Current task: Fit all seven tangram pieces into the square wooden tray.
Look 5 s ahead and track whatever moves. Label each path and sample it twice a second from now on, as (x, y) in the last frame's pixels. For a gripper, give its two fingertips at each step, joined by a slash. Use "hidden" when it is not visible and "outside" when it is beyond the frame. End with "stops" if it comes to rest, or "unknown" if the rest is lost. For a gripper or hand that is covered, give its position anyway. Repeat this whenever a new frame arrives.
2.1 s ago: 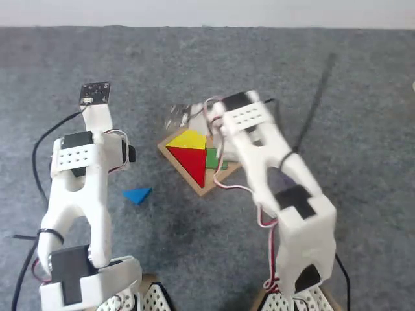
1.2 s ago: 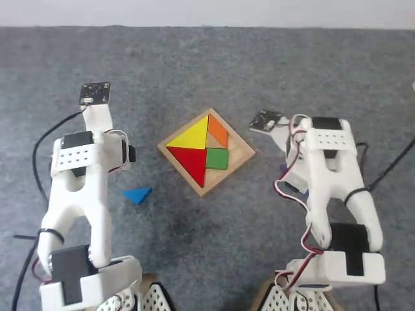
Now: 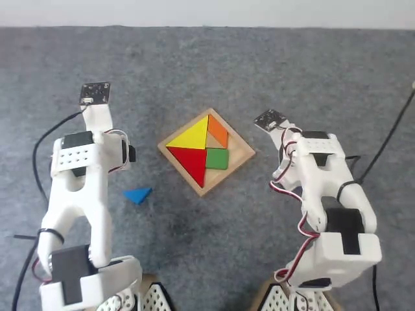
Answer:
purple triangle piece: hidden (300, 176) (250, 150) (231, 152) (236, 153) (237, 153) (241, 150) (241, 151) (239, 154) (244, 152) (245, 153)
right gripper: (290, 183)/(306, 168) (291, 176)/(309, 167) (241, 152)/(260, 144) (222, 154)/(242, 146) (226, 154)/(245, 147) (228, 154)/(247, 147) (233, 143)/(253, 139) (235, 144)/(255, 139) (227, 153)/(246, 146) (237, 142)/(257, 136) (241, 154)/(257, 147)

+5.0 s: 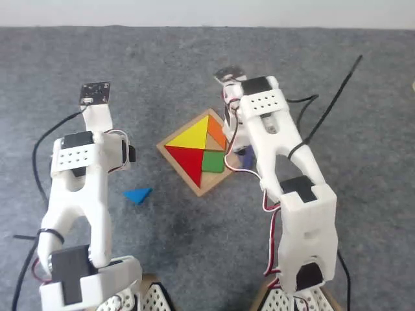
purple triangle piece: (245, 153) (243, 152) (240, 152) (236, 153) (233, 153) stops
small blue triangle piece: (137, 195) (137, 195) (137, 195) (137, 195) (137, 195) (137, 195) (137, 195) (137, 195) (136, 187) (133, 166) (130, 144)
left gripper: (104, 162)/(130, 159) (104, 162)/(130, 159) (99, 159)/(126, 155) (94, 156)/(123, 151) (89, 153)/(119, 148) (104, 172)/(132, 184) (117, 181)/(137, 200) (123, 185)/(140, 202) (125, 188)/(139, 202) (121, 189)/(132, 200) (117, 190)/(125, 198)
right gripper: (241, 154)/(257, 147) (263, 156)/(275, 150) (258, 154)/(270, 148) (254, 151)/(266, 146) (249, 149)/(261, 144) (255, 192)/(267, 185) stops

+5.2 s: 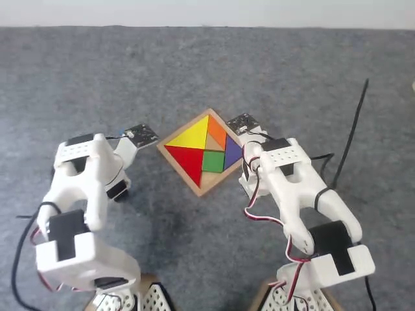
small blue triangle piece: (128, 136) (130, 136) (130, 136) (130, 139) (129, 141) (127, 144) (124, 146) (125, 145) (126, 143) (124, 143) (121, 145)
left gripper: (115, 190)/(122, 198) (117, 157)/(135, 160) (118, 137)/(143, 137) (117, 138)/(142, 136) (117, 139)/(141, 136) (116, 141)/(139, 140) (114, 144)/(138, 148) (116, 143)/(139, 146) (118, 141)/(139, 144) (120, 141)/(133, 144) (114, 143)/(131, 147)

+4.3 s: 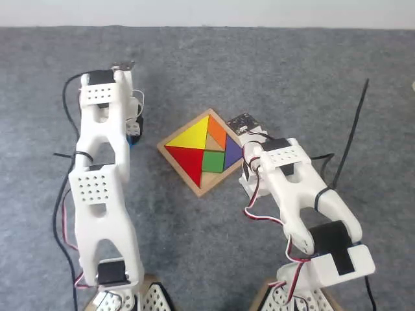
small blue triangle piece: (125, 142) (122, 144) (119, 146) hidden hidden hidden hidden hidden hidden hidden (143, 165)
left gripper: (122, 140)/(134, 143) (117, 142)/(132, 146) (111, 145)/(130, 149) (111, 148)/(122, 151) (110, 151)/(122, 154) (117, 164)/(130, 166) (133, 167)/(151, 171) (133, 173)/(153, 177) (132, 174)/(153, 179) (131, 175)/(153, 181) (141, 173)/(163, 183)
right gripper: (254, 192)/(265, 185) (254, 192)/(265, 185) (254, 192)/(265, 185) (254, 192)/(265, 185) (254, 192)/(265, 185) (255, 191)/(266, 185) (264, 183)/(276, 179) (276, 178)/(288, 175) (274, 179)/(286, 176) (272, 183)/(285, 180) (264, 187)/(276, 183)

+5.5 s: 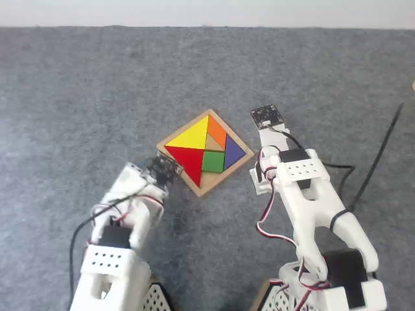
small blue triangle piece: (143, 165) (143, 165) (143, 165) (145, 161) (143, 152) (140, 144) (164, 150) (200, 174) (201, 177) (203, 176) (204, 175)
left gripper: (137, 174)/(157, 191) (119, 151)/(143, 163) (123, 154)/(142, 166) (131, 151)/(145, 163) (133, 143)/(146, 155) (135, 136)/(147, 146) (162, 141)/(172, 151) (197, 167)/(206, 177) (199, 170)/(208, 181) stops
right gripper: (264, 189)/(276, 185) (264, 190)/(276, 185) (264, 190)/(276, 185) (264, 190)/(276, 185) (262, 191)/(274, 186) (260, 191)/(272, 187) (259, 192)/(271, 188) (265, 192)/(276, 188) (285, 181)/(297, 179) (289, 180)/(301, 179) (293, 180)/(304, 179)

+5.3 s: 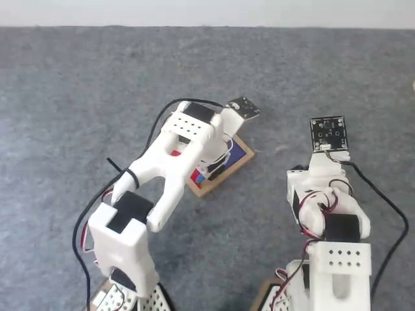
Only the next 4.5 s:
small blue triangle piece: (205, 174) (203, 171) (200, 165) (203, 169) (208, 176) stops
left gripper: (201, 167)/(211, 178) (197, 160)/(206, 170) (193, 150)/(202, 159) (195, 153)/(204, 162) (202, 161)/(211, 170) (205, 156)/(214, 164) (205, 172)/(213, 181) (204, 175)/(212, 184) (204, 174)/(213, 183) (206, 168)/(215, 177)

